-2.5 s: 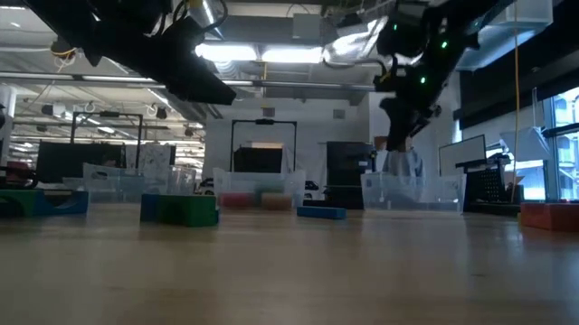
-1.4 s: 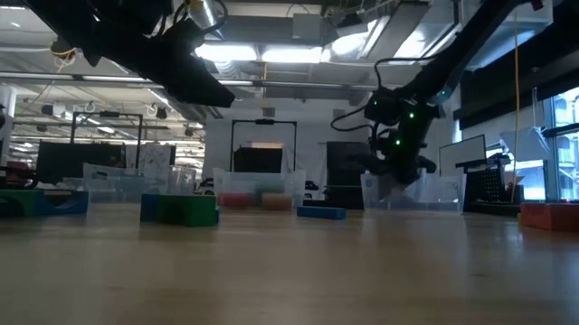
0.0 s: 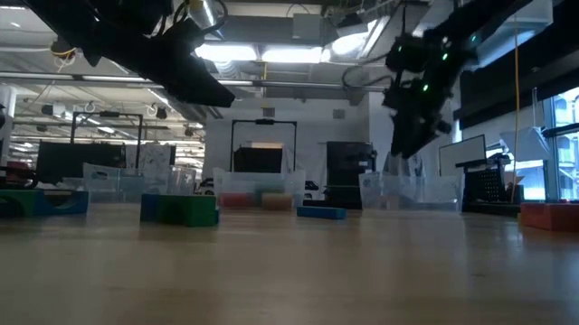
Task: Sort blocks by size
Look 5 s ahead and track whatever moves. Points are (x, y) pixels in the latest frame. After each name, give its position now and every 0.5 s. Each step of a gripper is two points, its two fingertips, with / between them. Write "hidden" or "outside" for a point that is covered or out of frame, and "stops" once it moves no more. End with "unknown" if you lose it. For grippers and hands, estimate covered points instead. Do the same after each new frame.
red arch block: (552, 217) (552, 217) (552, 217) (552, 217) (545, 212) (510, 187) (463, 158) (424, 154) (405, 163) (398, 191) (395, 202)
robot's right gripper: (392, 154)/(403, 157) (438, 144)/(439, 149) (518, 180)/(510, 180) (569, 199)/(557, 196) (577, 225)/(566, 220) (544, 202)/(542, 201) (466, 160)/(465, 159) (418, 154)/(420, 154) (396, 163)/(399, 164) (390, 189)/(393, 190) (387, 189)/(394, 192)

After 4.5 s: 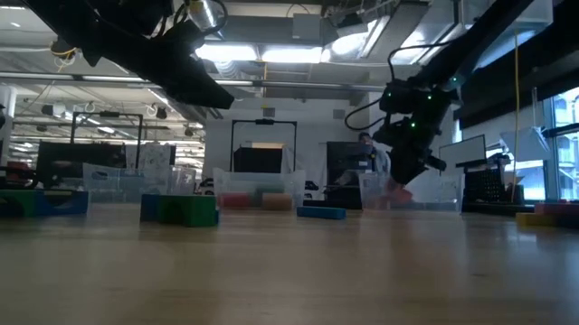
red arch block: (398, 191) (395, 202) stops
natural wood arch block: hidden hidden hidden hidden hidden hidden hidden hidden hidden (467, 136) (431, 147)
robot's right gripper: (390, 189)/(393, 190) (387, 189)/(394, 192) (393, 154)/(404, 161) (458, 123)/(466, 129) (558, 149)/(556, 151) outside outside outside (557, 168)/(550, 168) (460, 136)/(463, 137) (420, 143)/(427, 142)

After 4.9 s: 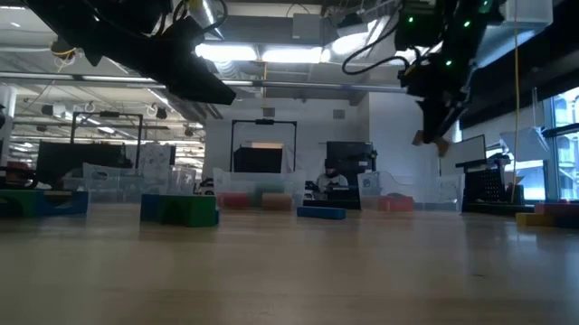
natural wood arch block: (432, 143) (427, 163) (430, 186) (434, 200) stops
green arch block: (187, 210) (187, 210) (187, 210) (187, 210) (187, 210) (187, 210) (187, 210) (187, 210) (187, 210) (187, 210) (187, 197)
robot's left gripper: (232, 101)/(234, 97) (232, 101)/(234, 97) (232, 101)/(234, 97) (232, 101)/(234, 97) (232, 101)/(234, 97) (232, 100)/(235, 96) (232, 100)/(234, 96) (225, 111)/(226, 107) (198, 112)/(191, 101) (190, 107)/(182, 93) (191, 106)/(184, 92)
robot's right gripper: (426, 142)/(432, 142) (415, 159)/(424, 157) (423, 187)/(432, 185) (427, 196)/(436, 193) (426, 194)/(440, 189) (362, 125)/(375, 126) (302, 78)/(313, 87) (236, 89)/(249, 102) (181, 136)/(201, 146) (178, 195)/(203, 198) (183, 203)/(202, 203)

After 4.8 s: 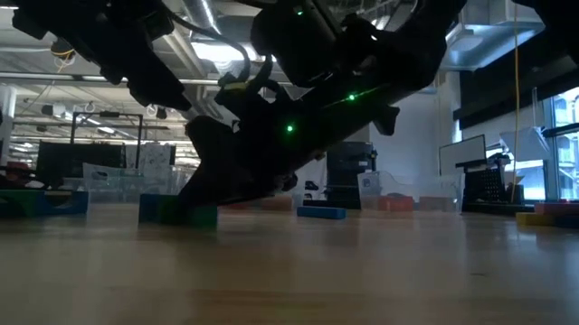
green arch block: (187, 210) (187, 178) (217, 135) (293, 86) (381, 79) (412, 146) (418, 164) (424, 181) (427, 191) (428, 197) (428, 203)
robot's right gripper: (180, 205)/(205, 205) (189, 202)/(203, 202) (215, 118)/(228, 122) (294, 73)/(303, 75) (379, 78)/(387, 76) (406, 144)/(415, 142) (422, 168)/(432, 166) (415, 176)/(426, 175) (422, 185)/(433, 184) (418, 186)/(434, 185) (370, 124)/(382, 131)

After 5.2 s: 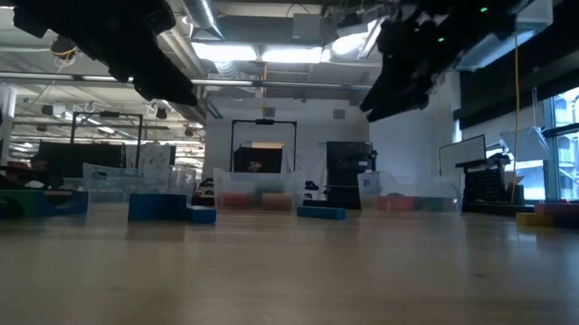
blue arch block: (157, 208) (157, 208) (158, 204) (160, 188) (228, 64) (255, 18) (262, 5) (262, 5) (264, 7) (265, 10) (278, 7)
robot's left gripper: (197, 102)/(191, 90) (193, 122)/(189, 112) (160, 198)/(156, 197) (165, 208)/(164, 208) (249, 67)/(249, 65) outside outside outside (279, 2)/outside (261, 5)/outside (239, 10)/(236, 2)
robot's right gripper: (361, 109)/(368, 119) (379, 147)/(379, 149) (371, 159)/(371, 159) (364, 150)/(365, 150) (312, 40)/(316, 54) outside/(292, 28) (256, 7)/(262, 38) (257, 6)/(260, 26) (257, 12)/(259, 27) (258, 16)/(261, 30) (264, 15)/(267, 25)

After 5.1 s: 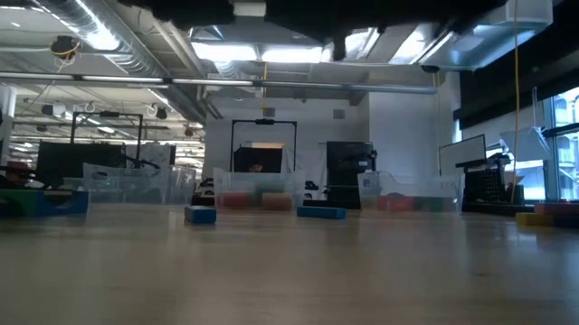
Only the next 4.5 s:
blue arch block: (281, 6) (358, 55) (396, 133) (401, 175) (407, 187) (405, 198) stops
robot's left gripper: (235, 21)/(232, 14) (232, 53)/(232, 48) stops
robot's right gripper: (272, 11)/(276, 20) (363, 70)/(369, 71) (397, 143)/(402, 142) (406, 183)/(411, 181) (402, 190)/(410, 187) (403, 160)/(415, 156) (436, 111)/(443, 123) outside/(567, 123) outside outside

